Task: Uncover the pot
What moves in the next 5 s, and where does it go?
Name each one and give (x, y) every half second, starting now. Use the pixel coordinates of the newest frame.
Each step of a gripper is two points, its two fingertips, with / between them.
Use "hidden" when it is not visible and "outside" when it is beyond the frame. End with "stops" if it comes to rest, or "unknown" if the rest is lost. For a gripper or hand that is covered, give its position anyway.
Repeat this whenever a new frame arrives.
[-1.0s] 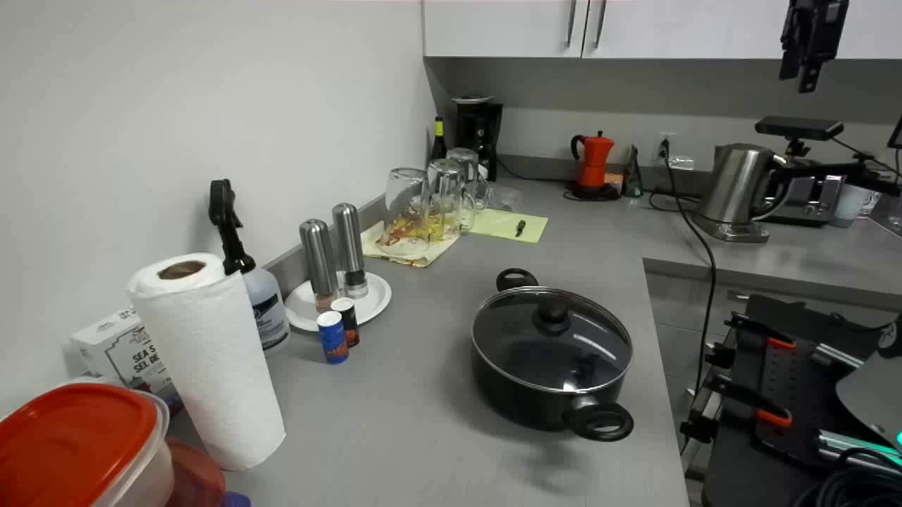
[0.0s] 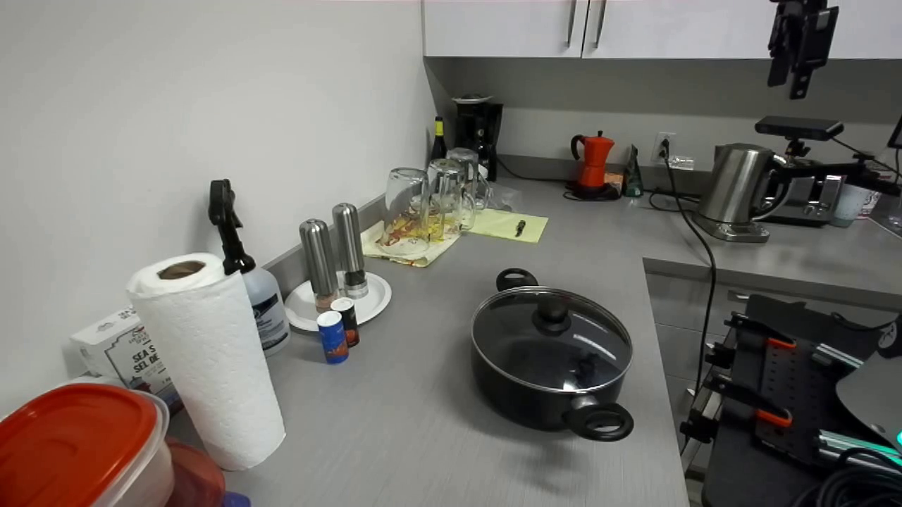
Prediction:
glass pot lid with black knob: (551, 339) (551, 339) (551, 339) (551, 339) (551, 339) (551, 339) (551, 339) (551, 339) (551, 339) (549, 334) (540, 309)
gripper: (775, 85)/(790, 102) (715, 117)/(733, 137) (654, 145)/(681, 168) (614, 186)/(648, 207) (581, 225)/(617, 247) (564, 261)/(609, 286) (549, 280)/(600, 301) (536, 293)/(587, 313) (532, 305)/(574, 320) (536, 308)/(562, 319) (529, 288)/(556, 299)

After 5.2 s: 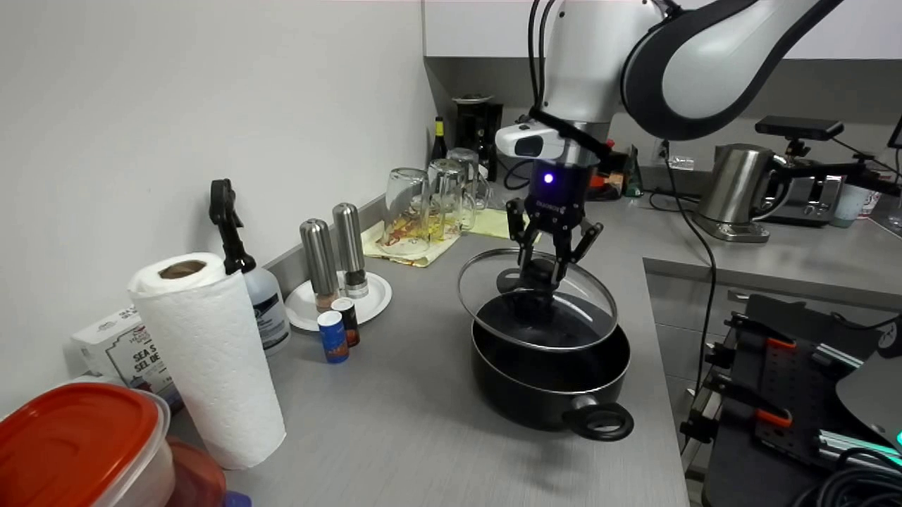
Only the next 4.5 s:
glass pot lid with black knob: (537, 299) (544, 255) (556, 226) (566, 214) (571, 220) (567, 231) (556, 256) (547, 273) stops
gripper: (525, 268)/(551, 279) (533, 230)/(556, 241) (548, 201)/(566, 211) (562, 189)/(572, 198) (569, 199)/(571, 207) (568, 211)/(562, 217) (560, 236)/(551, 242) (553, 258)/(541, 262) (550, 259)/(537, 263) (551, 251)/(528, 256)

